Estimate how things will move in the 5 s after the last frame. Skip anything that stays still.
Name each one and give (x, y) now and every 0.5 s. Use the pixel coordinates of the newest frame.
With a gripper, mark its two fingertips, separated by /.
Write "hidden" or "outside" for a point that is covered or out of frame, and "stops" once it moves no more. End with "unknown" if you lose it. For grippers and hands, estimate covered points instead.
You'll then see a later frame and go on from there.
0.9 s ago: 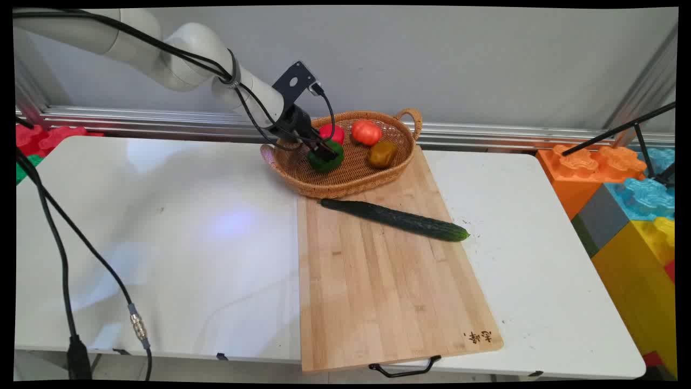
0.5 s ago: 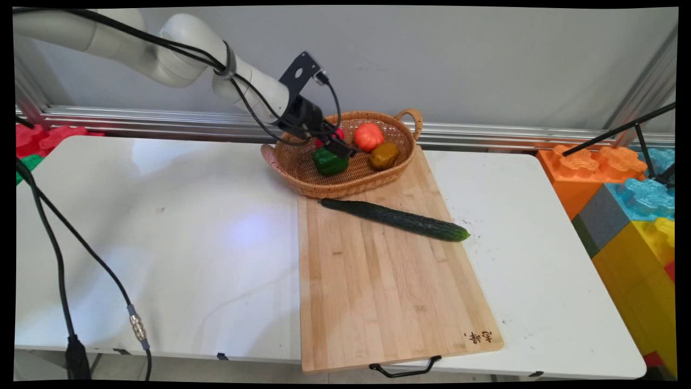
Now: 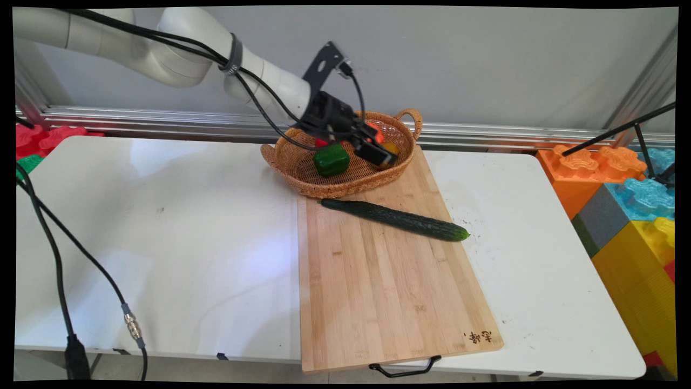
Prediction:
long green cucumber: (395, 218) (395, 218) (395, 218) (395, 218) (395, 218) (396, 218) (398, 223) (403, 208) (409, 177) (416, 147) (386, 147)
black robot gripper: (384, 166)/(394, 159) (409, 191)/(423, 184) (415, 213)/(429, 206) (410, 228)/(418, 212) (409, 240)/(412, 219) (408, 236)/(412, 219) (412, 235)/(414, 220) (419, 217)/(421, 203) (428, 186)/(429, 172) (436, 156)/(437, 140) (405, 152)/(405, 137)

